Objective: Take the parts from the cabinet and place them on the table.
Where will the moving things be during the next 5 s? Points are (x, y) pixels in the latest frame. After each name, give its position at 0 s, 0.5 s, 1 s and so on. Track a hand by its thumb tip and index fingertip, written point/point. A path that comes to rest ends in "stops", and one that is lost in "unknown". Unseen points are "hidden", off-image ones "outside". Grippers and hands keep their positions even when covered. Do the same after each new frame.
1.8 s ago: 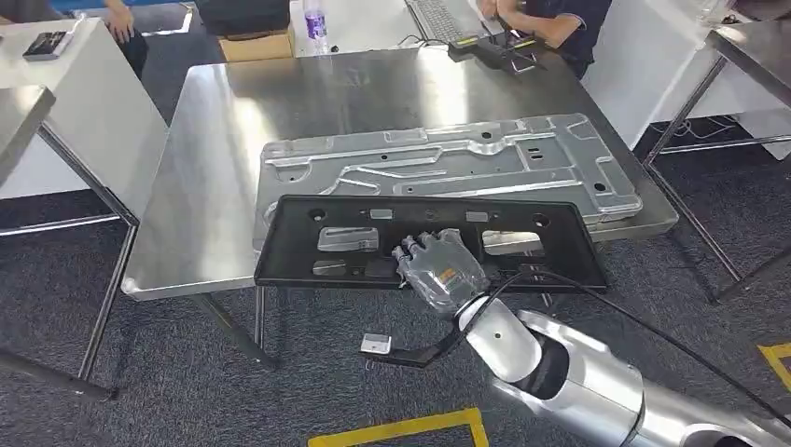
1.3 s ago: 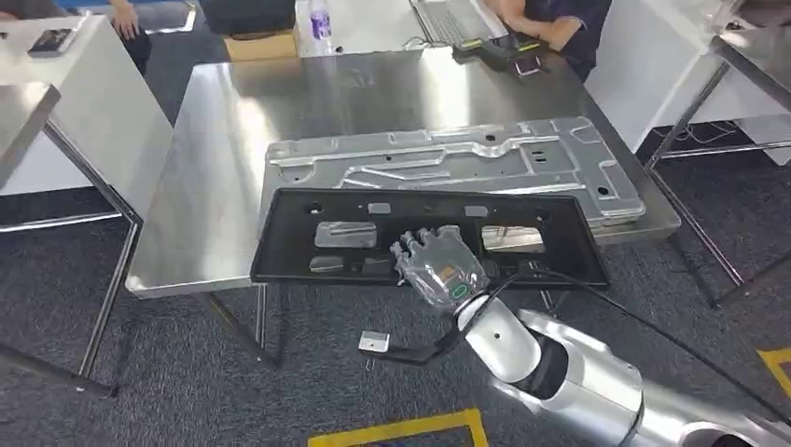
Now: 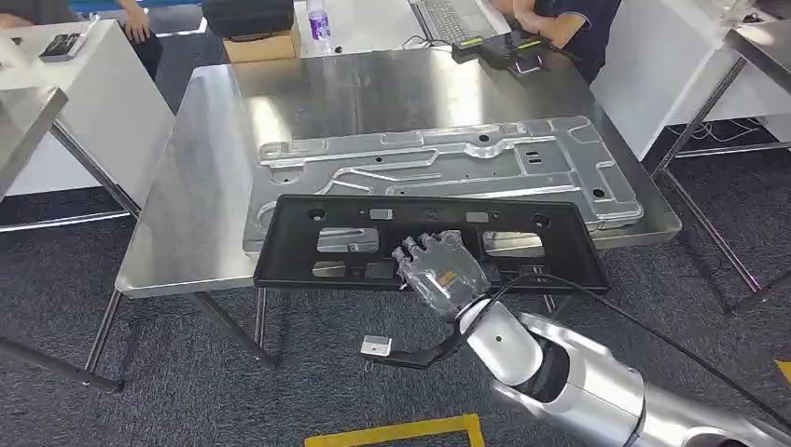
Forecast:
black plastic license plate holder: (430, 242) (428, 245) (425, 246) (420, 248) (420, 252) (405, 253) (401, 252) (414, 254) (433, 253) stops
silver five-fingered robot hand: (403, 275)/(395, 253) (400, 278)/(393, 256) (399, 278)/(392, 256) (394, 280)/(387, 257) (393, 283)/(386, 259) (378, 291)/(368, 268) (374, 292)/(364, 268) (385, 291)/(376, 267) (400, 289)/(392, 266) stops

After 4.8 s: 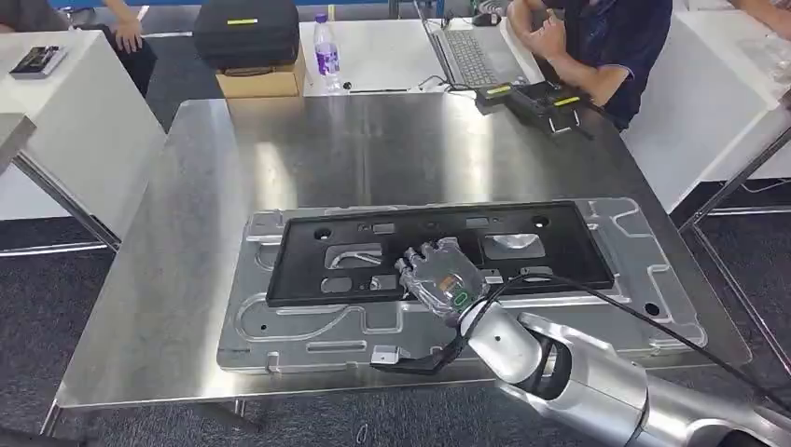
black plastic license plate holder: (439, 252) (437, 252) (436, 252) (433, 257) (429, 270) (426, 291) (430, 310) (437, 313) (435, 299) (428, 277) (420, 256)
silver five-fingered robot hand: (407, 288)/(398, 264) (406, 288)/(397, 264) (406, 288)/(397, 263) (404, 292)/(393, 259) (400, 302)/(384, 249) (394, 315)/(378, 241) (387, 322)/(377, 240) stops

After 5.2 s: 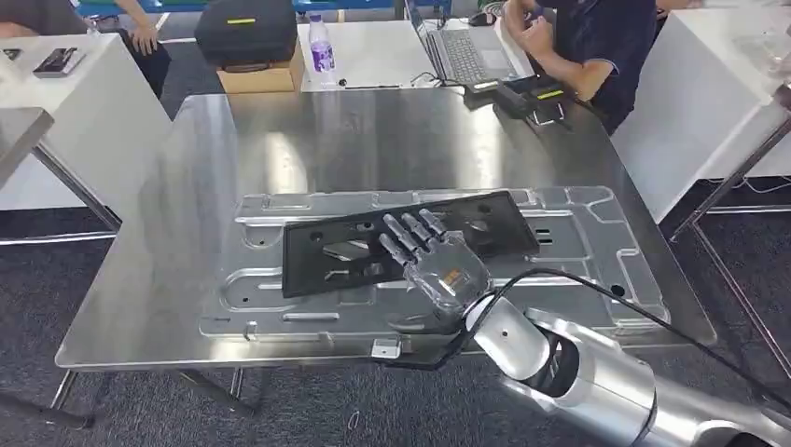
black plastic license plate holder: (408, 242) (403, 212) (399, 187) (401, 156) (401, 141) (401, 131) (400, 121) (387, 121) (314, 128) (256, 144) (175, 168)
silver five-fingered robot hand: (387, 322)/(379, 237) (385, 321)/(382, 239) (455, 350)/(462, 297) outside outside outside outside outside outside outside outside
human hand on the left: outside outside outside outside outside outside (763, 284)/(764, 268) (732, 269)/(730, 254) (654, 238)/(651, 223) (561, 217)/(554, 204) (471, 205)/(460, 196)

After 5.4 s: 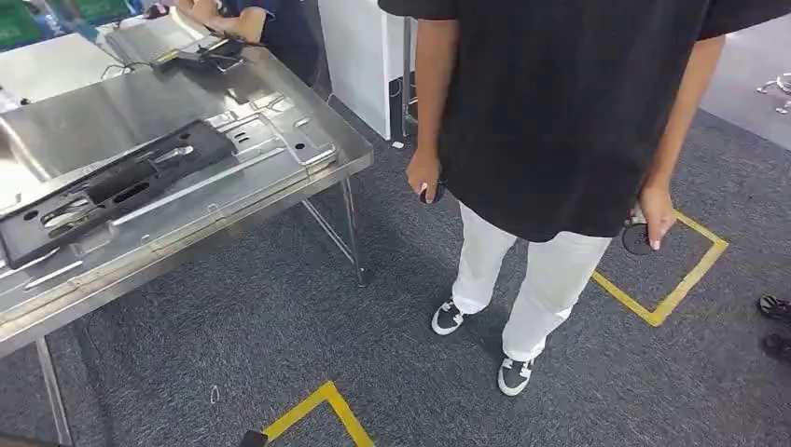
black plastic license plate holder: (117, 191) (43, 220) hidden hidden hidden hidden hidden hidden hidden hidden hidden
human hand on the left: (429, 201)/(418, 193) (360, 199)/(347, 191) (315, 200)/(302, 193) (270, 201)/(256, 194) (234, 200)/(220, 193) (176, 214)/(161, 206) (105, 251)/(87, 245) (20, 308)/(14, 298) outside outside outside
human hand on the right: (655, 247)/(666, 231) (572, 206)/(580, 193) (525, 197)/(532, 183) (479, 188)/(484, 174) (441, 182)/(446, 168) (386, 182)/(392, 168) (334, 186)/(336, 172) (262, 216)/(265, 203) (207, 231)/(208, 218) (142, 262)/(143, 248) (68, 305)/(70, 291)

